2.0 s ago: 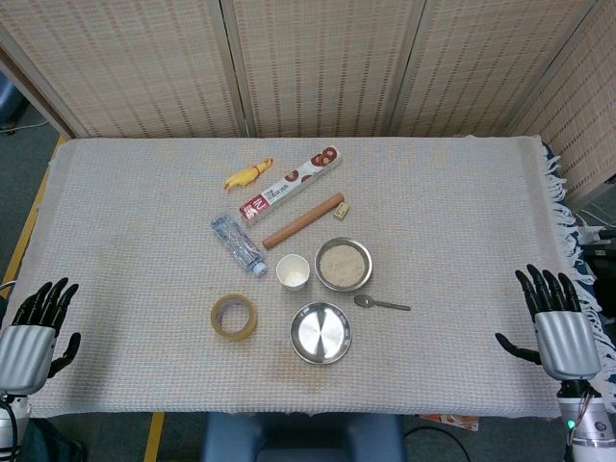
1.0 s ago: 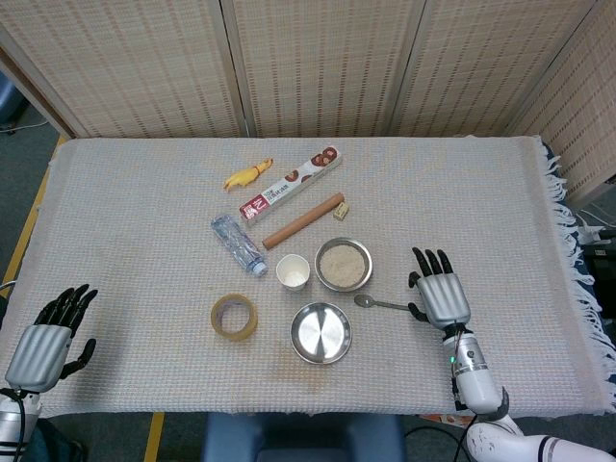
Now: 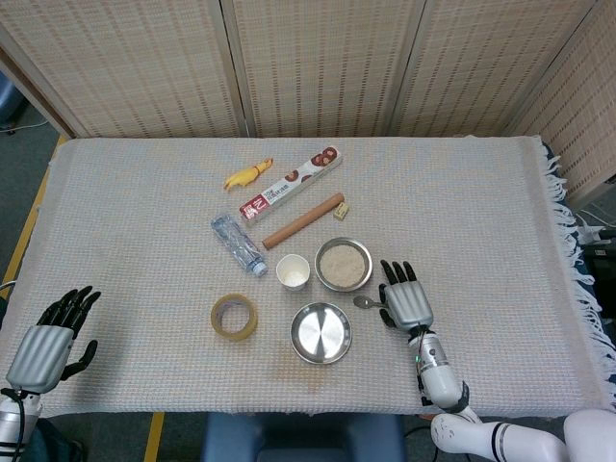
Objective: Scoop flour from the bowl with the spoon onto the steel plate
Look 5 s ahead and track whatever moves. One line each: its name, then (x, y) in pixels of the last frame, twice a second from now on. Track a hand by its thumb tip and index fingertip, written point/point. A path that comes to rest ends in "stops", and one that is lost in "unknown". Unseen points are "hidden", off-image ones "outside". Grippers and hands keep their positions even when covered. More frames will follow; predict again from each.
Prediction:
small metal spoon: (380, 305) (380, 306) (380, 305) (379, 304) (379, 302) (380, 301) (398, 289) (386, 247) (367, 250) (361, 259) (357, 264)
right robot hand: (383, 310)/(383, 301) (382, 308)/(381, 301) (382, 307)/(380, 301) (381, 306)/(379, 300) (381, 305)/(379, 298) (383, 304)/(381, 296) (401, 293)/(399, 285) (382, 251)/(378, 244) (356, 256)/(353, 248) (351, 263)/(348, 256) (352, 267)/(350, 260)

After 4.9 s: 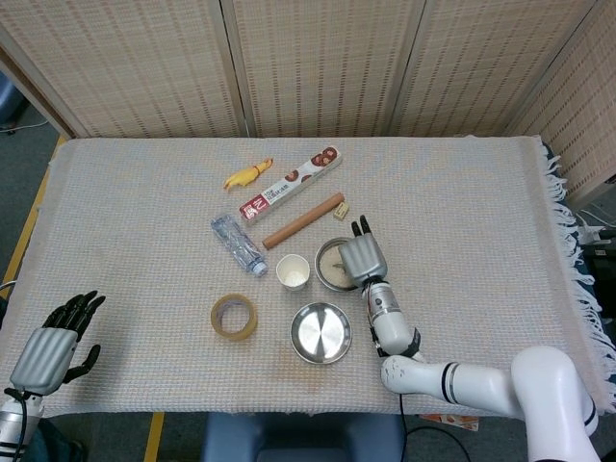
small metal spoon: (357, 264) (358, 266) (369, 265) (360, 259) (329, 255) (311, 259) (308, 264) (304, 269) (321, 275) (339, 305) (330, 324)
left robot hand: (97, 346)/(105, 296) (98, 346)/(106, 297) (100, 346)/(107, 297) (100, 346)/(107, 298) (100, 347)/(108, 298) (99, 347)/(107, 298) (99, 348)/(106, 299) (100, 348)/(108, 300) (102, 350)/(111, 301) stops
right robot hand: (350, 267)/(347, 260) (361, 269)/(358, 261) (372, 269)/(371, 261) (363, 263)/(362, 255) (334, 259)/(333, 250) (315, 263)/(311, 253) (304, 269)/(300, 260) (297, 274)/(294, 266) (322, 279)/(317, 269) (343, 308)/(339, 298) (329, 325)/(323, 314)

